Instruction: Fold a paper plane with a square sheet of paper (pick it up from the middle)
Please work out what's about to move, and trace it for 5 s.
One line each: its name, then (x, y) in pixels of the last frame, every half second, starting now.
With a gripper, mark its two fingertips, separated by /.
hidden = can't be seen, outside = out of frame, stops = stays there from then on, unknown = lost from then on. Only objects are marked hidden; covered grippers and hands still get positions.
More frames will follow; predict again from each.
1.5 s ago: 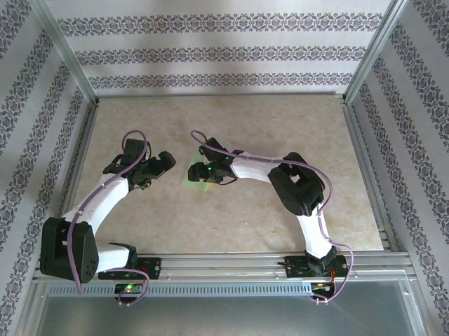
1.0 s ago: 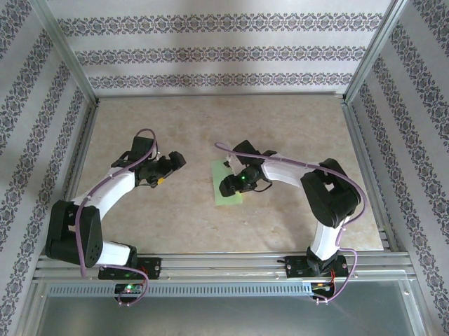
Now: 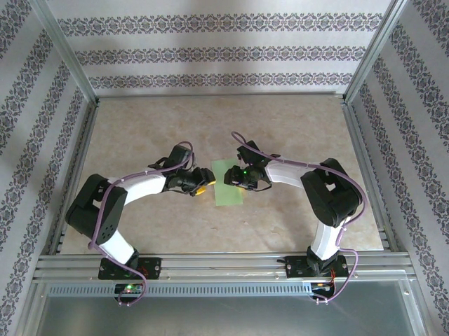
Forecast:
light green paper sheet: (227, 182) (227, 182) (227, 182) (227, 182) (227, 181) (228, 181) (227, 178) (225, 174) (225, 174) (225, 173) (223, 177)
robot's left gripper: (206, 188)/(215, 182) (213, 196)/(219, 192) (215, 196)/(221, 192) (218, 195)/(223, 192) (218, 191)/(222, 188) (218, 187)/(221, 185) (219, 185)/(219, 185) (220, 179)/(220, 179) stops
robot's right gripper: (227, 183)/(237, 186) (228, 183)/(237, 186) (228, 183)/(238, 186) (228, 183)/(238, 186) (228, 183)/(238, 186) (228, 182)/(237, 186) (230, 171)/(242, 170) (224, 193)/(234, 181) (223, 194)/(231, 181) (226, 191)/(230, 184) (225, 191)/(228, 186)

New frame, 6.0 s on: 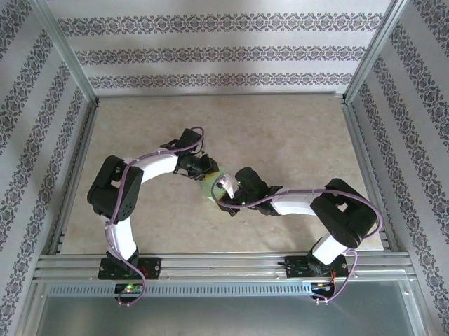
robot's left gripper: (213, 175)/(217, 172) (212, 181)/(214, 180) (213, 181)/(214, 180) (213, 181)/(215, 181) (213, 181)/(215, 181) (213, 181)/(215, 181) (212, 177)/(215, 176) (210, 184)/(213, 182) (216, 188)/(218, 187) (215, 192)/(217, 191) (215, 194)/(216, 193)
robot's right gripper: (217, 202)/(218, 202) (219, 197)/(219, 197) (222, 196)/(222, 195) stops

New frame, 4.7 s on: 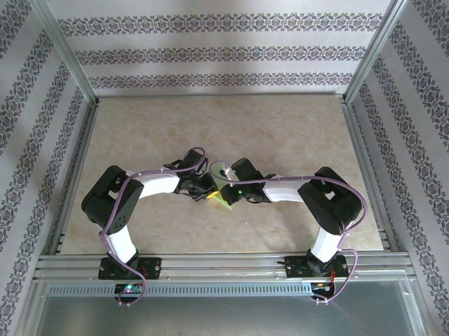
robot's left gripper: (215, 193)/(216, 192) (215, 194)/(216, 193) (216, 194)/(217, 193) (216, 193)/(217, 193) (216, 193)/(217, 193) (216, 193)/(217, 193) (216, 193)/(216, 193) (217, 192)/(217, 192) (222, 186)/(223, 186) stops
robot's right gripper: (223, 194)/(223, 194) (223, 194)/(224, 194) (226, 179)/(233, 177) (224, 196)/(225, 196) (222, 198)/(222, 198) (223, 202)/(224, 202) (224, 203)/(224, 203) (235, 209)/(235, 208) (230, 190)/(231, 190) (229, 196)/(229, 196) (230, 196)/(230, 196)

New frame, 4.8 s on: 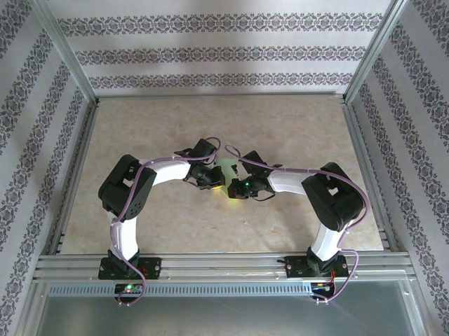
robot's left gripper: (221, 186)/(223, 185) (213, 180)/(216, 180) (209, 161)/(213, 160) (219, 180)/(220, 180) (218, 182)/(220, 181) (219, 183)/(220, 182) (219, 183)/(220, 182) (219, 183)/(219, 182) (219, 180)/(223, 178) (204, 178)/(211, 171) (205, 183)/(212, 176)
robot's right gripper: (230, 196)/(230, 196) (230, 195)/(230, 195) (228, 195)/(228, 195) (225, 191)/(226, 191) (227, 193)/(228, 193) (229, 196)/(229, 196) (224, 194)/(224, 194) (230, 204)/(231, 204) (235, 187)/(238, 188) (230, 181)/(234, 182) (230, 186)/(234, 187)

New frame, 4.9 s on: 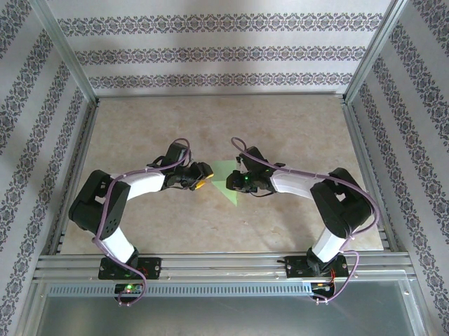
robot's left gripper: (205, 181)/(212, 175) (210, 183)/(215, 177) (212, 181)/(216, 176) (210, 183)/(215, 178) (211, 182)/(214, 179) (214, 182)/(216, 180) (216, 179)/(216, 178) (216, 173)/(217, 173) stops
robot's right gripper: (228, 185)/(232, 186) (231, 188)/(235, 189) (232, 188)/(235, 189) (232, 188)/(235, 189) (231, 188)/(235, 189) (231, 187)/(234, 188) (231, 171)/(240, 171) (226, 190)/(236, 184) (229, 192)/(236, 188) stops

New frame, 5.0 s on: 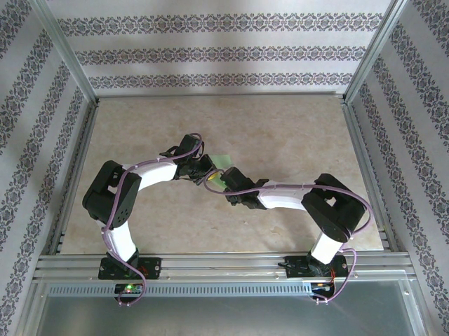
robot's left gripper: (216, 174)/(217, 173) (216, 174)/(217, 173) (207, 171)/(211, 166) (200, 175)/(205, 170) (215, 178)/(219, 175) (218, 178)/(222, 174) (218, 179)/(224, 174) (217, 180)/(224, 175) (217, 180)/(225, 175) (217, 180)/(225, 175) (218, 175)/(226, 170)

